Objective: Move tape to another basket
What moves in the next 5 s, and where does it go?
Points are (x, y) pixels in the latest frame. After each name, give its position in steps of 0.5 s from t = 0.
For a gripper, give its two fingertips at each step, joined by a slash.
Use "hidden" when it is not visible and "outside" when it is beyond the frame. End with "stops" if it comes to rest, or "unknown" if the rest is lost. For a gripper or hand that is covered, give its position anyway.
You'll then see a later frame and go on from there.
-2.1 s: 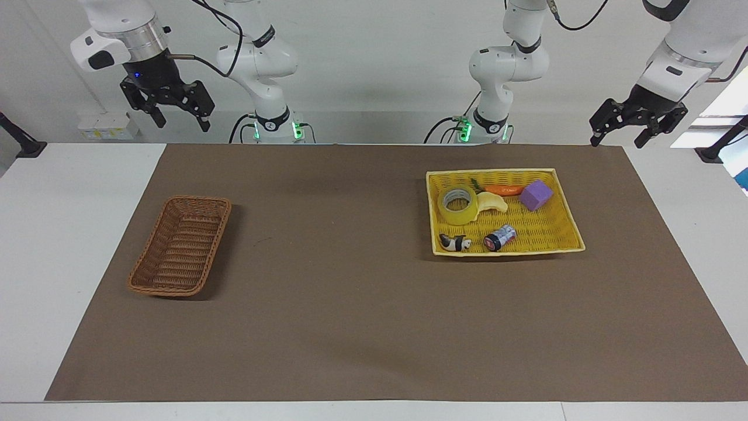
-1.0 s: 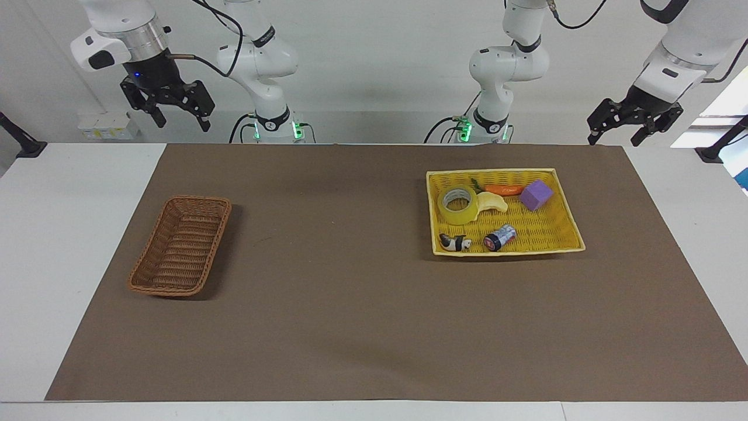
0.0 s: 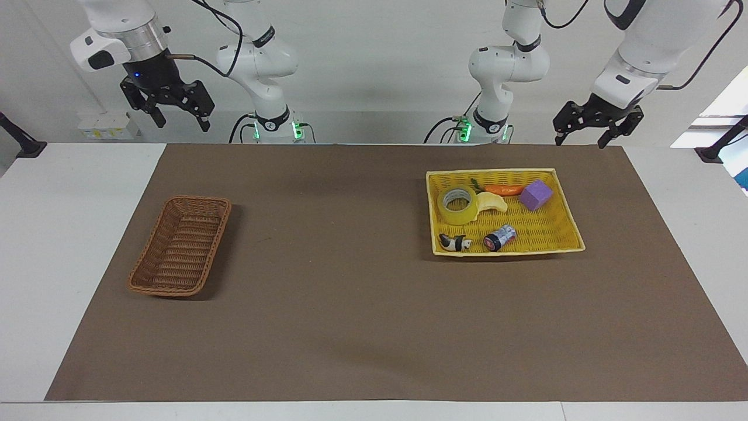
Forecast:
yellow tape roll: (458, 206) (458, 206) (458, 206) (458, 206) (459, 206) (464, 204) (482, 198) (492, 174) (470, 161) (433, 146) (424, 140)
robot's left gripper: (572, 126)/(615, 127) (509, 143)/(549, 144) (496, 157)/(533, 158) (482, 172)/(516, 174) (475, 191)/(495, 192) (486, 196)/(494, 196) (510, 188)/(519, 188) (522, 161)/(532, 161) (491, 150)/(501, 151) (453, 140)/(462, 143) (447, 136)/(456, 139)
robot's right gripper: (164, 125)/(205, 128) (164, 125)/(205, 128) (164, 125)/(205, 128) (164, 125)/(205, 128) (164, 125)/(205, 128) (164, 125)/(205, 128) (164, 125)/(205, 128) (164, 125)/(205, 128) (172, 125)/(214, 128) (246, 154)/(282, 145) (306, 152)/(337, 133)

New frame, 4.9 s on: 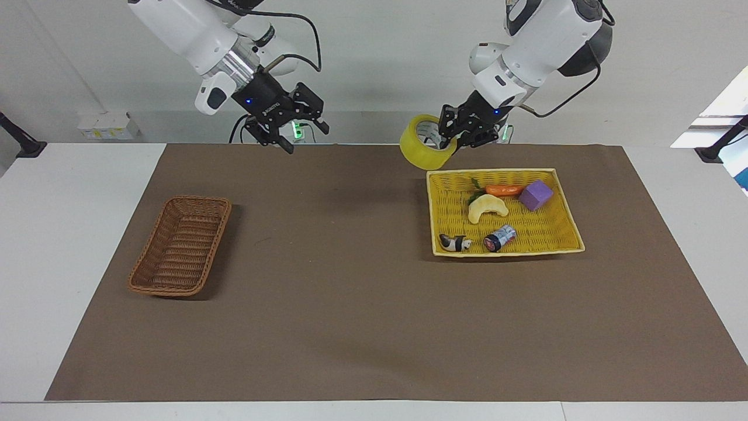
yellow tape roll: (428, 141) (408, 134) (402, 129) (401, 130) (400, 136) (392, 139) (373, 141) (326, 162) (241, 193) (195, 217) (187, 228)
robot's left gripper: (449, 137)/(458, 140) (428, 129)/(437, 133) (422, 125)/(431, 128) (421, 126)/(430, 129) (421, 131)/(430, 135) (411, 134)/(421, 137) (400, 127)/(418, 133) (408, 119)/(441, 129) (470, 141)/(506, 145) (554, 153)/(596, 158) (593, 145)/(640, 147)
robot's right gripper: (296, 150)/(328, 132) (360, 161)/(393, 143) (360, 158)/(392, 139) (361, 155)/(392, 134) (362, 151)/(393, 128) (364, 148)/(389, 130) (364, 148)/(366, 147) (330, 165)/(331, 164) (231, 197)/(232, 197) (182, 220)/(183, 220) (185, 233)/(186, 232)

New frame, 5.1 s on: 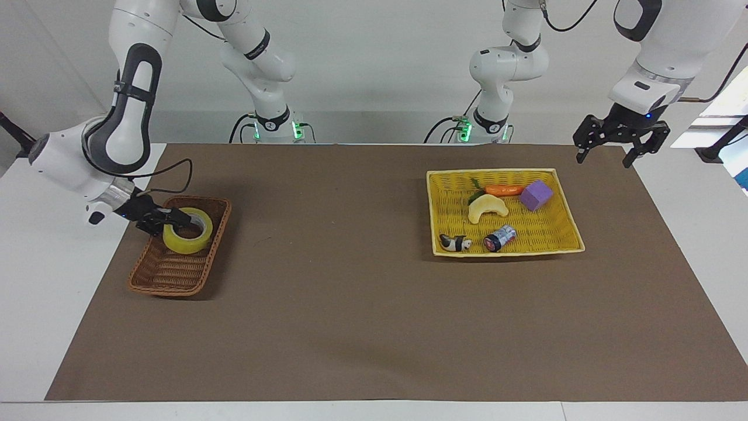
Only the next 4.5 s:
robot's right gripper: (183, 235)/(184, 234) (168, 242)/(184, 237) (140, 238)/(173, 231) (167, 202)/(206, 206) (158, 142)/(197, 150) (167, 134)/(206, 141) (170, 135)/(210, 139) (179, 132)/(221, 134) (173, 132)/(215, 134) (172, 133)/(214, 135)

